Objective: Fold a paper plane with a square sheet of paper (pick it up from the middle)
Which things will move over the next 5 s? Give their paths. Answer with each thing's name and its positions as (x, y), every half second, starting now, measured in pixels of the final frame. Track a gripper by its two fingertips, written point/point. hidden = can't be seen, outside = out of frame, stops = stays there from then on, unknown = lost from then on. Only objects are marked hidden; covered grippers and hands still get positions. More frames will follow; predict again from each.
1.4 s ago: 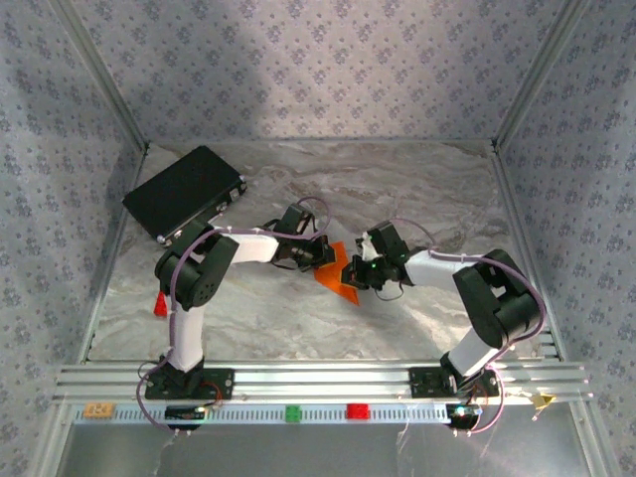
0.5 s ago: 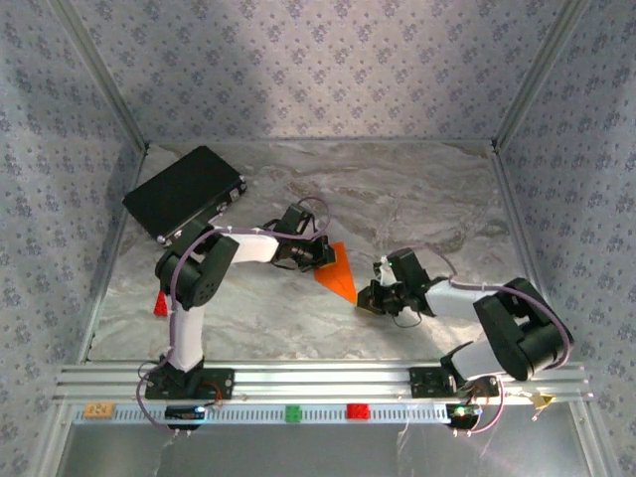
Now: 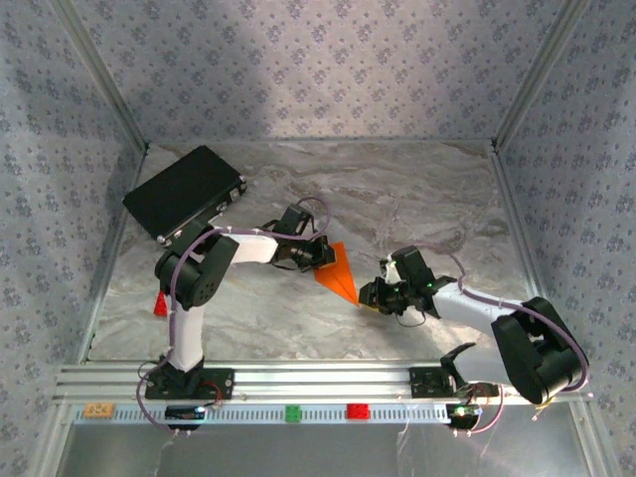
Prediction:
folded orange paper: (337, 272) (337, 272) (337, 272) (337, 272) (337, 272) (337, 271) (338, 266) (348, 254) (354, 246) (363, 242) (366, 243)
robot's left gripper: (335, 262)/(335, 262) (335, 262)/(335, 262) (335, 262)/(335, 262) (334, 262)/(334, 262) (334, 262)/(334, 262) (334, 262)/(334, 262) (328, 249)/(333, 246) (304, 242)/(310, 239) (289, 240)/(295, 238) (279, 240)/(286, 237) (268, 240)/(278, 236)
robot's right gripper: (358, 300)/(363, 303) (357, 302)/(363, 306) (355, 302)/(361, 306) (353, 300)/(359, 304) (351, 289)/(356, 294) (348, 286)/(351, 288) (351, 282)/(351, 282) (360, 271)/(361, 271) (366, 268)/(366, 268) (374, 267)/(374, 267) (375, 268)/(375, 268)

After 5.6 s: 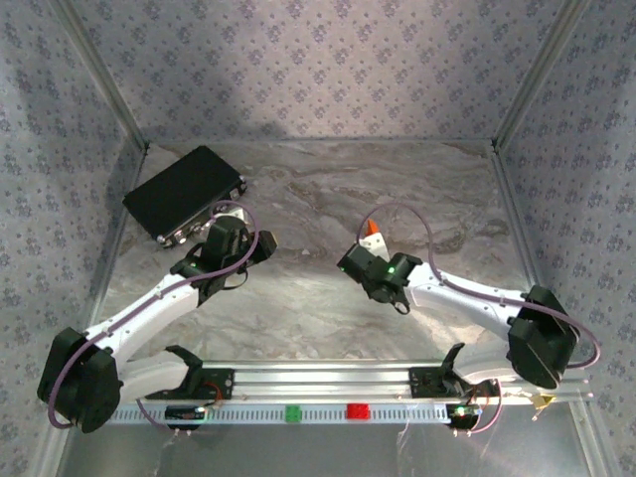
folded orange paper: (371, 249) (356, 264) (344, 270) (344, 271) (344, 273) (345, 275) (347, 279) (347, 279) (347, 279) (345, 278) (342, 277)
robot's left gripper: (264, 243)/(272, 239) (249, 243)/(257, 239) (243, 246)/(252, 242) (257, 252)/(263, 249) (266, 257)/(271, 254) (272, 258)/(277, 255) (277, 258)/(282, 255) (276, 258)/(281, 256) (278, 268)/(282, 266) (285, 272)/(288, 269) (288, 268)/(292, 266)
robot's right gripper: (385, 272)/(385, 271) (361, 283)/(364, 281) (327, 297)/(339, 290) (350, 283)/(352, 283) (342, 286)/(344, 286) (341, 291)/(344, 292) (341, 282)/(347, 285) (344, 276)/(350, 278) (352, 286)/(353, 287) (347, 289)/(348, 290) (334, 287)/(334, 287)

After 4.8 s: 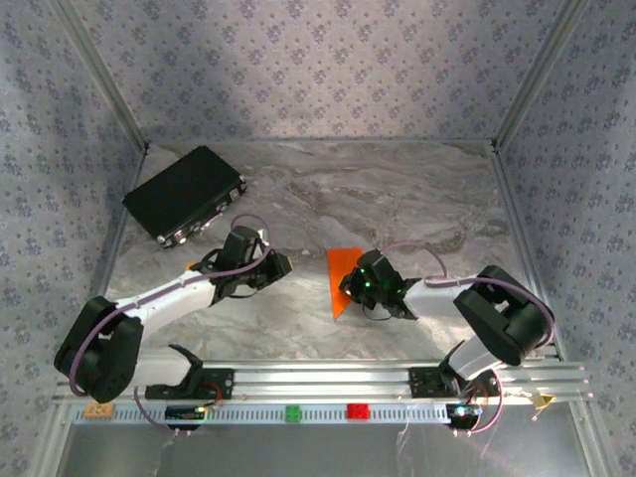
robot's left gripper: (287, 270)/(290, 267) (289, 267)/(293, 264) (306, 271)/(309, 269) (328, 272)/(330, 271) (325, 278)/(325, 277) stops
robot's right gripper: (341, 286)/(342, 287) (334, 283)/(335, 283) (354, 270)/(355, 270) (362, 274)/(363, 274) (354, 275)/(359, 280) (346, 273)/(352, 278) (347, 269)/(353, 274) (351, 272)/(357, 278) (347, 277)/(353, 282) (344, 270)/(349, 275) (341, 267)/(346, 272)

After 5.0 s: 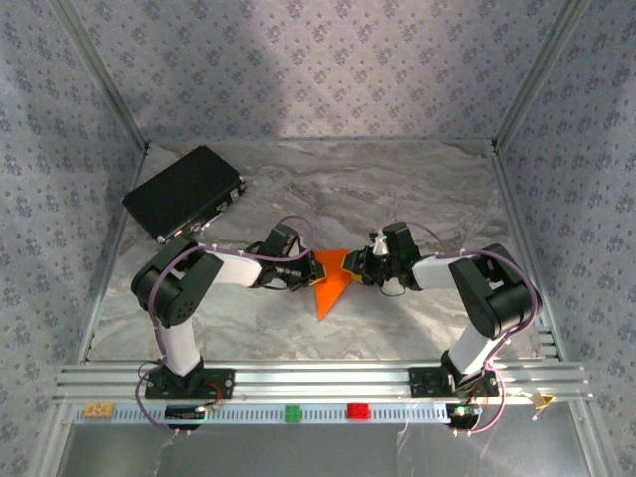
robot's left gripper: (325, 277)/(325, 277) (324, 277)/(325, 276) (324, 272)/(325, 271) (326, 282)/(326, 282) (325, 282)/(326, 281) (325, 281)/(337, 282) (330, 292)/(343, 299) (322, 293)/(333, 300) (323, 293)/(330, 297) stops
robot's right gripper: (341, 266)/(346, 271) (345, 269)/(345, 270) (352, 275)/(353, 275) (347, 271)/(350, 274) (349, 270)/(350, 271) (351, 268)/(351, 268) (351, 269)/(351, 270) (350, 268)/(351, 268) (350, 268)/(351, 268) (350, 268)/(351, 268) (358, 263)/(363, 270)

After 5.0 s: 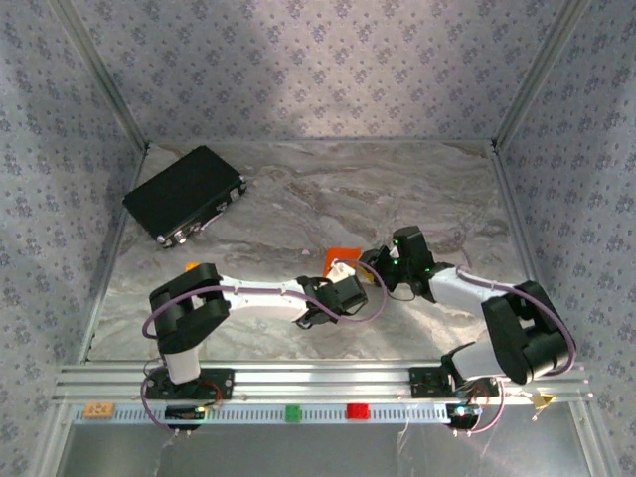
robot's right gripper: (358, 263)/(363, 270) (367, 263)/(373, 271) (366, 264)/(372, 270) (349, 268)/(352, 270) (337, 270)/(338, 270) (336, 272)/(337, 272) (332, 270)/(333, 270) (329, 268)/(330, 269) stops

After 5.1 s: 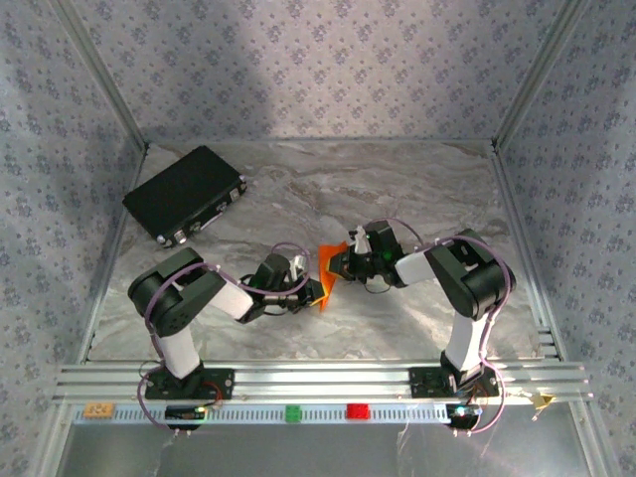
robot's left gripper: (326, 293)/(326, 293) (326, 294)/(326, 293) (324, 296)/(324, 296) (323, 301)/(323, 301) (321, 306)/(321, 306) (321, 309)/(321, 309) (316, 300)/(317, 300) (332, 287)/(332, 287) (334, 290)/(334, 290) (334, 296)/(334, 296) (325, 311)/(325, 311)

